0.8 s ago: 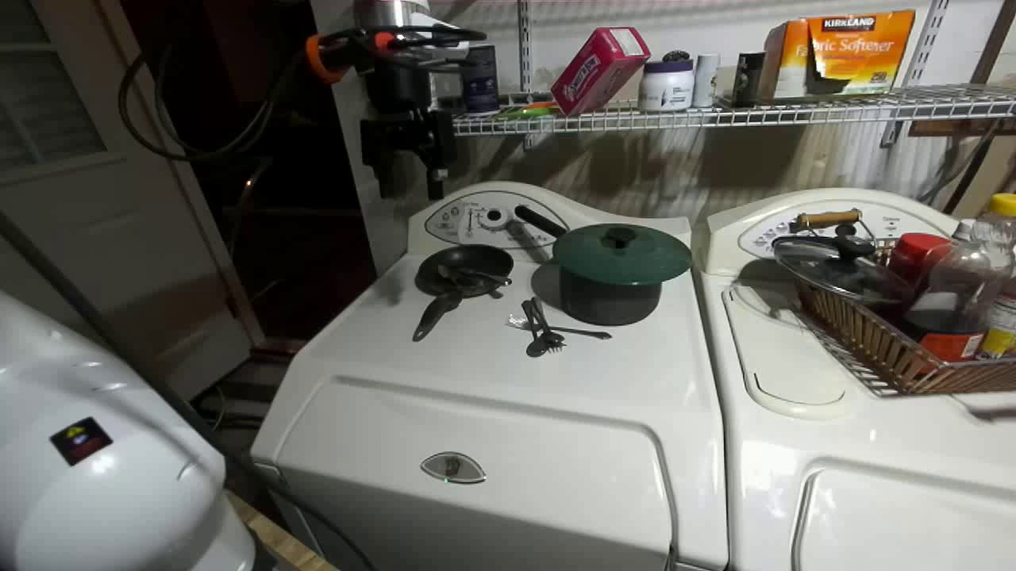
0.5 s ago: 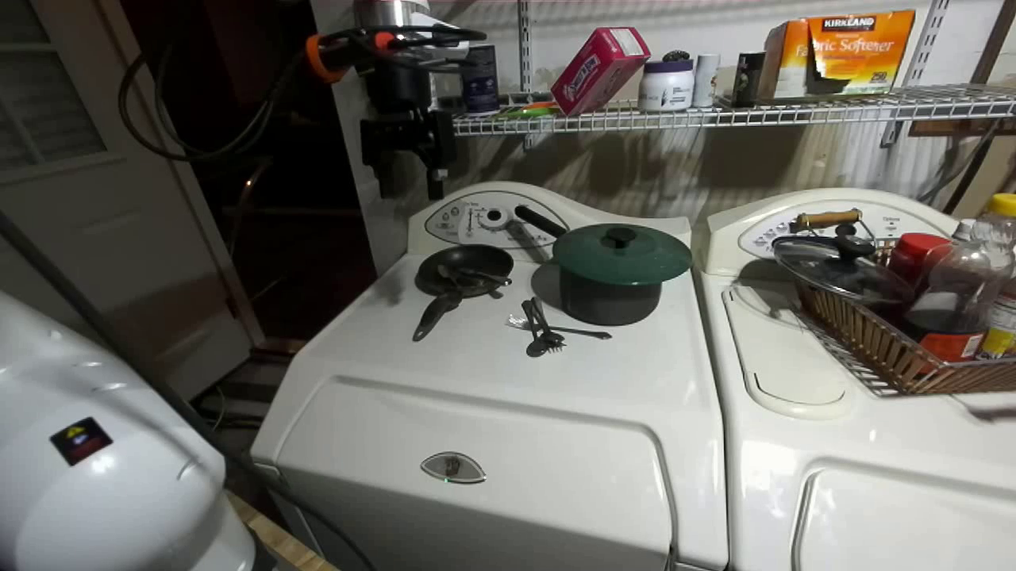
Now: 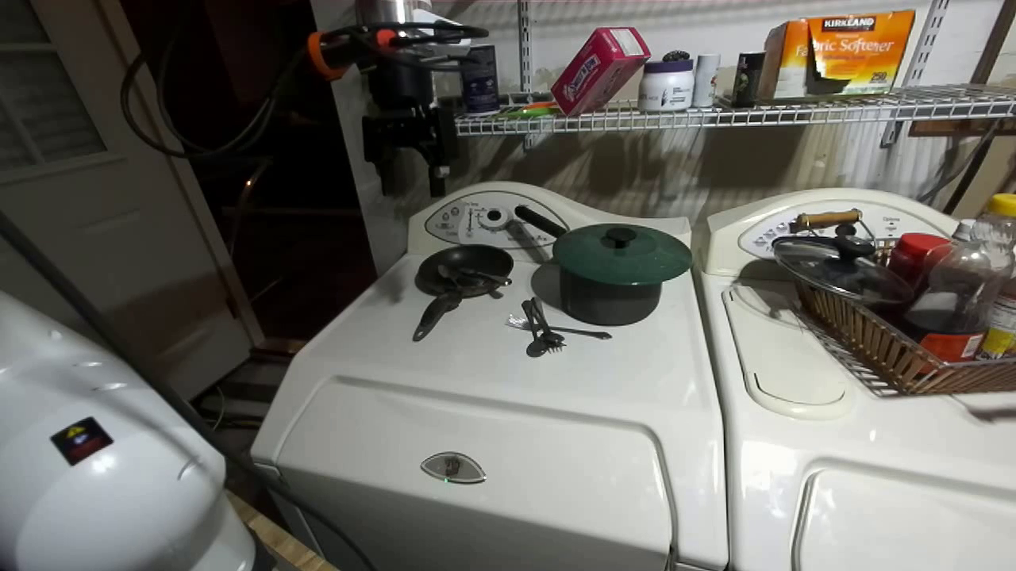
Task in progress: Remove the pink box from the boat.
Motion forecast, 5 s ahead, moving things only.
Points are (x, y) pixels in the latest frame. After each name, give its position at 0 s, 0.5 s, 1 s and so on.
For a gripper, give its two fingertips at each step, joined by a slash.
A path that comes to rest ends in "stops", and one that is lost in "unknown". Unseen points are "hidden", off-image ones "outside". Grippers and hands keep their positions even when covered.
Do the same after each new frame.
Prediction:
pink box: (600, 71) (600, 71) (600, 71) (600, 71) (600, 71) (600, 71) (600, 71) (600, 71) (600, 71) (590, 64) (620, 46)
gripper: (439, 196)/(395, 195) (467, 101)/(422, 90) (549, 25)/(502, 1) (558, 21)/outside (586, 11)/outside (613, 34)/outside (620, 50)/(596, 13) (624, 62)/(603, 25) (621, 71)/(604, 39) (609, 59)/(595, 35) (626, 16)/outside

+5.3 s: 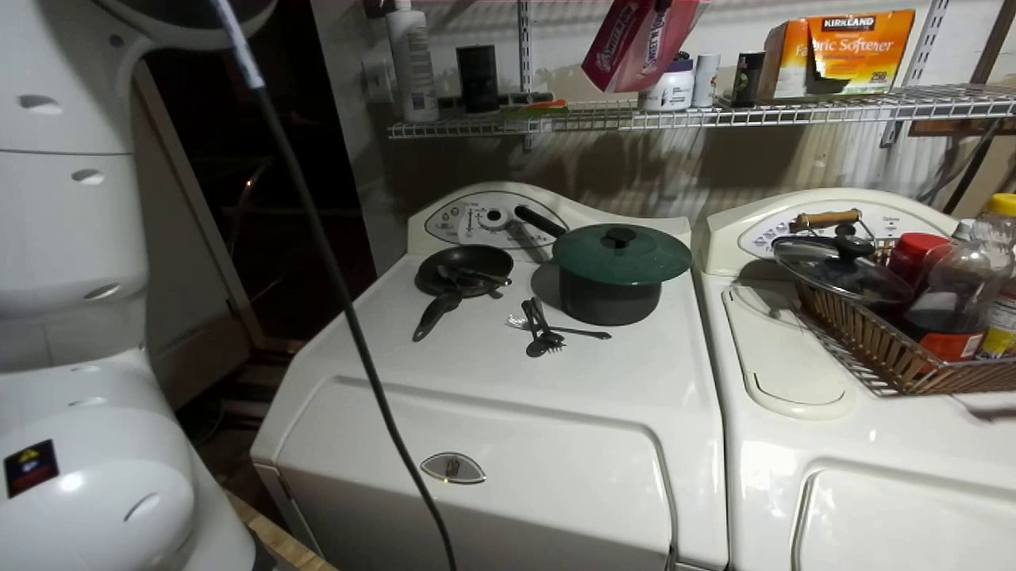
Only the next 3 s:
pink box: (643, 33) (734, 100) (744, 148) (749, 195) (718, 262) (712, 287) (698, 303)
gripper: (665, 12)/outside (755, 74)/(730, 58) (736, 120)/(712, 101) (761, 165)/(731, 155) (733, 233)/(706, 223) (728, 253)/(695, 242) (649, 239)/(616, 221)

